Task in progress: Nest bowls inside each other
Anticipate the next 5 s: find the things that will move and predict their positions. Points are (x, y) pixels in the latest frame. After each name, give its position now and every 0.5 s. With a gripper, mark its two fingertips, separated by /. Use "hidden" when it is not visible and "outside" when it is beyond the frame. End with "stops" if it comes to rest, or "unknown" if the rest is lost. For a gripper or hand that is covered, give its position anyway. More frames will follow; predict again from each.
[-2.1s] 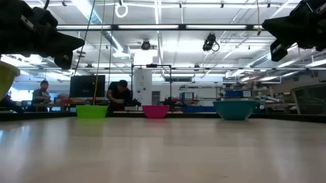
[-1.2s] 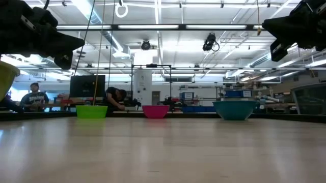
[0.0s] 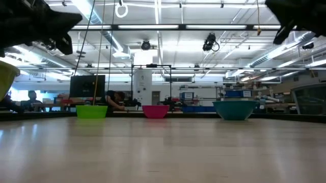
light blue bowl: hidden hidden hidden hidden hidden hidden hidden hidden (210, 69) (163, 61) (121, 36)
robot's left gripper: (79, 13)/(79, 13) (90, 29)/(90, 29) (99, 65)/(102, 61) (111, 67)/(115, 62) (115, 61)/(118, 55) (110, 67)/(112, 62) (108, 61)/(111, 57) (117, 45)/(119, 38) (139, 28)/(140, 19) (140, 53)/(144, 41) (130, 58)/(130, 58)
robot's right gripper: outside/(266, 0) (261, 14)/(261, 17) (238, 38)/(238, 40) (226, 73)/(228, 75) (258, 83)/(261, 89) outside outside outside (218, 70)/(218, 70) (189, 57)/(189, 57) outside/(179, 9)

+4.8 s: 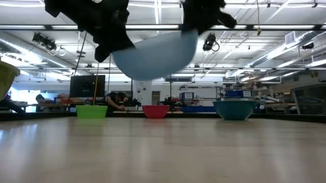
light blue bowl: (155, 56) (73, 23) (5, 57) hidden hidden hidden hidden hidden hidden hidden hidden
teal bowl: (235, 110) (235, 110) (235, 110) (235, 110) (235, 110) (206, 71) (176, 32) (165, 21) (155, 13) (95, 87) (80, 96)
robot's left gripper: (138, 55)/(138, 54) (45, 45)/(44, 44) outside outside (18, 53)/(12, 41) (31, 59)/(29, 51) outside (130, 1)/outside (106, 19)/(106, 19) (59, 14)/(59, 14) (48, 17)/(47, 17)
robot's right gripper: (181, 40)/(186, 43) outside/(206, 7) (208, 33)/(217, 35) (212, 86)/(219, 84) (213, 108)/(217, 107) (203, 82)/(203, 83) (195, 8)/(194, 10) outside outside outside (168, 45)/(177, 52)

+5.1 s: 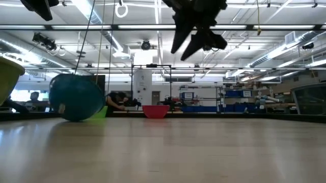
teal bowl: (77, 98) (74, 106) (75, 107) (80, 106) (93, 103) (106, 101) (114, 77) (123, 52) (127, 47) (127, 47) (129, 51)
robot's left gripper: (50, 19)/(49, 17) (63, 30)/(64, 22) (62, 32)/(63, 24) (52, 22)/(53, 12) (42, 22)/(43, 13) (43, 26)/(45, 18) (68, 34)/(72, 30) (94, 35)/(100, 29) (114, 26)/(121, 18) (121, 27)/(128, 19) (122, 37)/(128, 32)
robot's right gripper: (173, 54)/(182, 61) (162, 55)/(171, 64) (127, 45)/(134, 55) (89, 73)/(94, 73) (84, 109)/(89, 102) (101, 115)/(101, 114) (118, 84)/(118, 84) (122, 66)/(122, 66) (123, 63)/(124, 62) (124, 63)/(124, 62) (129, 67)/(129, 67)

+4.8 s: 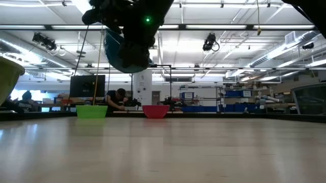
teal bowl: (127, 51) (132, 52) (132, 55) (128, 60) (105, 63) (41, 20) hidden hidden hidden hidden hidden
pink bowl: (155, 111) (155, 111) (155, 111) (155, 111) (155, 111) (155, 111) (155, 111) (155, 111) (155, 111) (151, 111) (146, 111)
robot's left gripper: (121, 35)/(128, 29) (126, 35)/(130, 30) (124, 39)/(129, 36) (122, 55)/(125, 53) (102, 63)/(102, 63) (66, 23)/(66, 23) outside outside (60, 37)/(64, 29) (76, 45)/(83, 39) (79, 48)/(86, 42)
robot's right gripper: (125, 65)/(125, 64) (131, 68)/(131, 67) (130, 69)/(130, 69) (127, 71)/(127, 71) (110, 44)/(115, 46) outside outside/(136, 4) (149, 30)/(158, 33) (172, 79)/(179, 82) (169, 101)/(176, 103) (159, 103)/(166, 106)

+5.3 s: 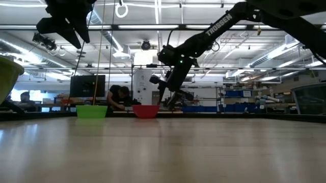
pink bowl: (146, 111) (149, 109) (152, 107) (154, 106) (157, 109) (160, 112) stops
lime green bowl: (92, 111) (92, 111) (92, 111) (92, 111) (91, 110) (91, 108) (87, 111) (86, 111) (79, 80) (26, 25) (1, 21)
robot's left gripper: (81, 48)/(89, 42) (83, 47)/(91, 41) (83, 47)/(90, 41) (85, 53)/(92, 51) (97, 84)/(100, 84) (93, 108)/(96, 109) (97, 103)/(101, 104) (92, 113)/(93, 113) (89, 81)/(89, 81) outside outside
robot's right gripper: (158, 103)/(165, 106) (155, 109)/(161, 112) (160, 107)/(161, 108) (167, 104)/(169, 104) (158, 68)/(167, 76) (172, 47)/(180, 55) (174, 49)/(182, 56) (175, 49)/(183, 57) (174, 50)/(184, 57) (170, 46)/(180, 54) (168, 45)/(179, 54)

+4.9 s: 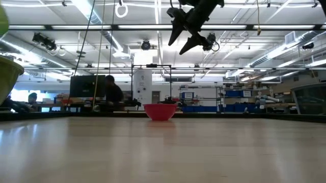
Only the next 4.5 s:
pink bowl: (160, 112) (160, 112) (157, 110) (154, 108) (171, 108) (190, 108) (186, 110) (184, 111) (177, 108) (151, 70)
robot's left gripper: outside outside outside (44, 6)/outside (70, 24)/(75, 20) (90, 23)/(95, 18) (90, 21)/(95, 15) (91, 21)/(96, 15) (91, 25)/(97, 20) (101, 30)/(107, 27)
robot's right gripper: (169, 45)/(179, 54) (169, 50)/(180, 58) (166, 96)/(178, 100) (169, 114)/(173, 115) (141, 68)/(141, 68) (158, 79)/(162, 81) (189, 94)/(201, 93) (190, 103)/(203, 105) (194, 117)/(198, 117) (166, 73)/(167, 74)

